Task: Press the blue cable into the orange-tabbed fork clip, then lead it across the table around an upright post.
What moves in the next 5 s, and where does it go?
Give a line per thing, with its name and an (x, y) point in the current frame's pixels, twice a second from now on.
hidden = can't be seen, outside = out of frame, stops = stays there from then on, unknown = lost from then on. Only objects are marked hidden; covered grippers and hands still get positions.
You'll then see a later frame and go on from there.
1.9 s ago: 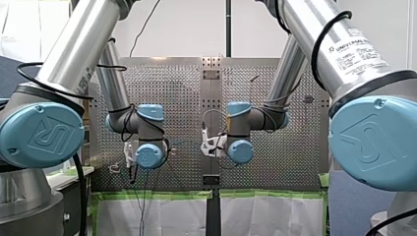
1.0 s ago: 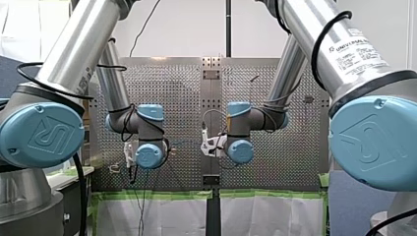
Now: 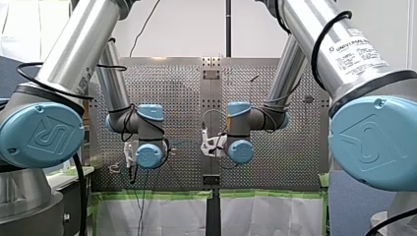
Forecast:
robot's left gripper: (164, 144) (164, 144) (164, 144) (164, 144) (164, 144) (164, 144) (164, 144) (164, 144) (157, 155) (157, 157) (161, 147)
robot's right gripper: (224, 139) (224, 139) (224, 139) (224, 139) (224, 139) (224, 139) (225, 142) (226, 156) (226, 156) (226, 156) (224, 141)

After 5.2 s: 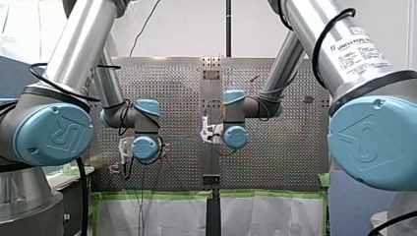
blue cable: (153, 164) (151, 164) (149, 166) (145, 170) (145, 173) (146, 175) (147, 174) stops
robot's left gripper: (158, 143) (151, 146) (148, 149) (144, 151) (141, 160) (142, 169) (143, 166) (142, 164) (142, 163) (141, 168) (143, 168)
robot's right gripper: (224, 131) (224, 133) (208, 142) (191, 147) (192, 156) (198, 155) (206, 163) (211, 162) (215, 161) stops

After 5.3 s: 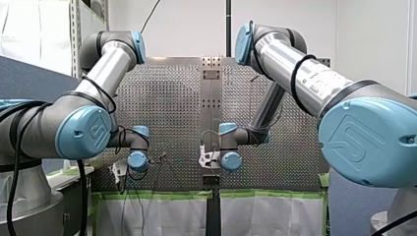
robot's left gripper: (142, 166) (145, 160) (144, 158) (144, 160) (146, 164) (148, 164) (148, 164) (148, 164) (148, 165) (148, 167) (147, 175)
robot's right gripper: (217, 157) (221, 154) (227, 154) (227, 154) (227, 154) (228, 155) (230, 157) stops

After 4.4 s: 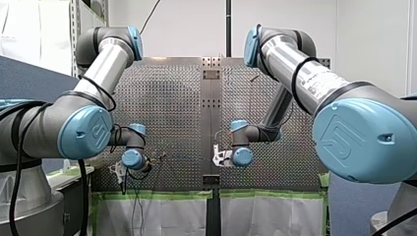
robot's left gripper: (148, 166) (148, 174) (146, 175) (146, 168) (145, 164) (153, 153) (162, 141) (164, 150) (168, 154) (169, 155) (170, 158)

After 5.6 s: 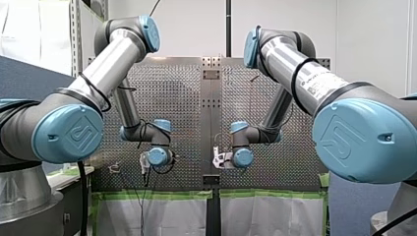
blue cable: (154, 172) (156, 170) (159, 166) (164, 161) (167, 156) (170, 153) (172, 151) (175, 148) (177, 147) stops
robot's right gripper: (231, 161) (233, 152) (236, 132) (240, 111) (242, 86) (242, 77) (243, 67) (251, 56) (261, 59) (271, 66) (277, 75)

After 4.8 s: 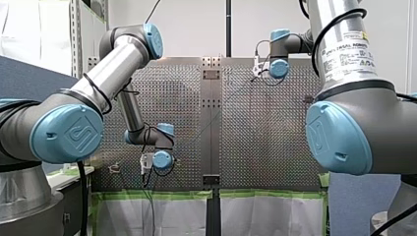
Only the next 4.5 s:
blue cable: (180, 147) (181, 146) (183, 145) (185, 144) stops
robot's left gripper: (170, 160) (170, 160) (170, 160) (170, 160) (170, 160) (174, 159) (178, 156) (180, 156) (181, 156) (174, 159)
robot's right gripper: (275, 69) (277, 86) (277, 107) (277, 119) (277, 127) stops

